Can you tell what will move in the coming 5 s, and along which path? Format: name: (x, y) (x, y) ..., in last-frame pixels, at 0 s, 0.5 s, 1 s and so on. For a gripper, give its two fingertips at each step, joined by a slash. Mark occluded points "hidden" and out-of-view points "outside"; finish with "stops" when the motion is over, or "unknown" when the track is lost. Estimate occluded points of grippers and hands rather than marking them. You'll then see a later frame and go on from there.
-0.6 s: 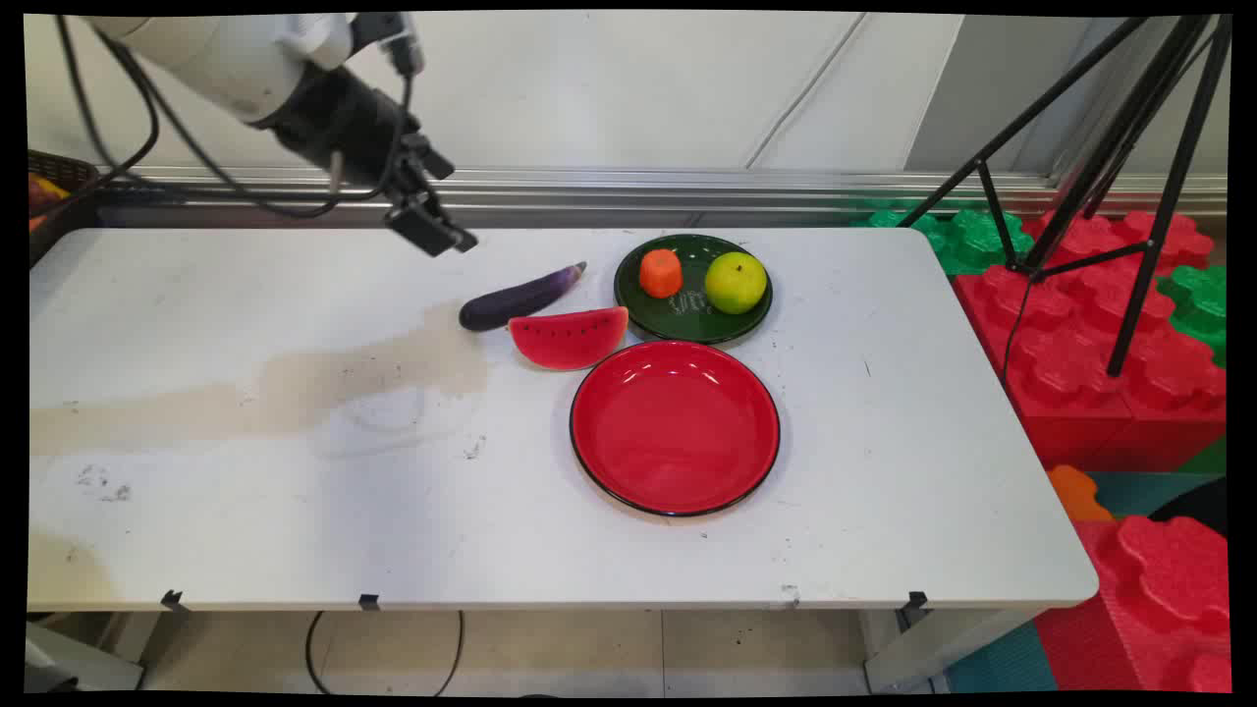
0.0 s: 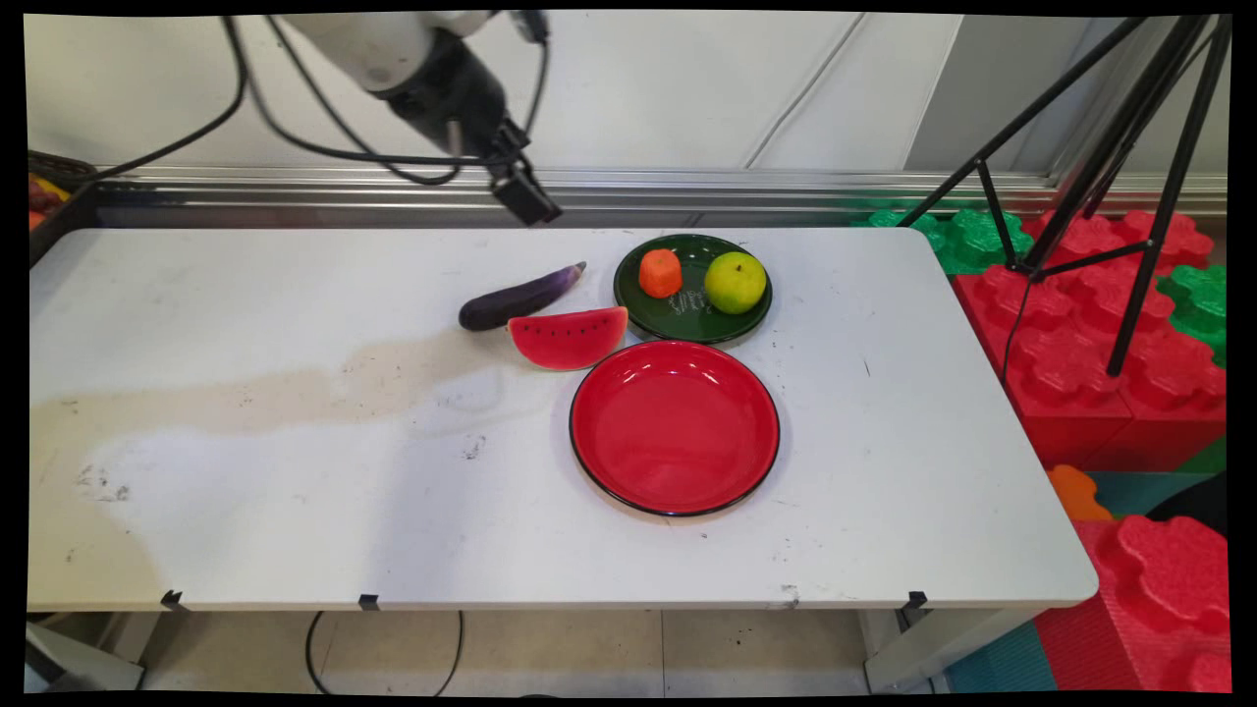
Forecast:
small orange fruit: (660, 273) (660, 273) (660, 273) (660, 273) (660, 273) (660, 272) (659, 267) (651, 249) (619, 244) (555, 271) (483, 321)
black robot gripper: (550, 218)/(528, 151) (591, 228)/(570, 168) (633, 239)/(611, 185) (668, 252)/(646, 204) (680, 271)/(656, 229) (686, 279)/(663, 246) (682, 271)/(663, 253) (673, 253)/(654, 237) (637, 250)/(622, 232) (568, 283)/(559, 259) (491, 339)/(489, 309)

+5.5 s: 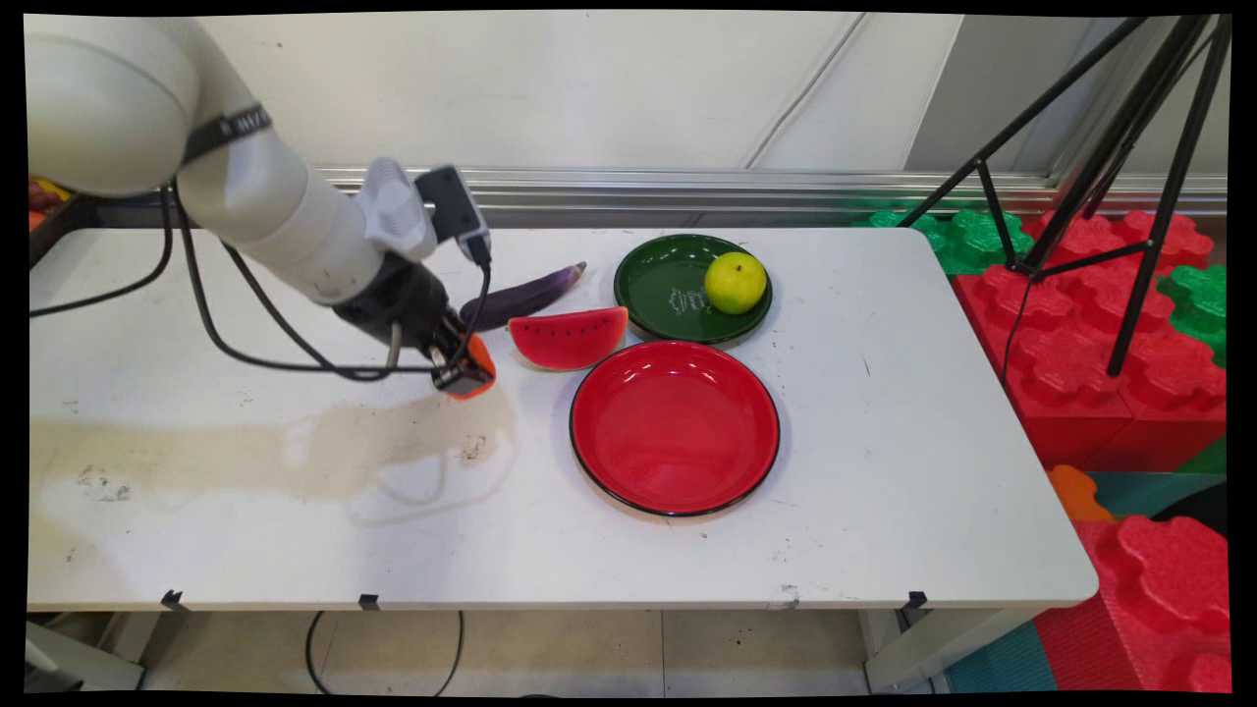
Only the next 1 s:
small orange fruit: (465, 367) (472, 389) (483, 395)
black robot gripper: (473, 387)/(473, 355) (480, 409)/(480, 377) (495, 422)/(489, 371)

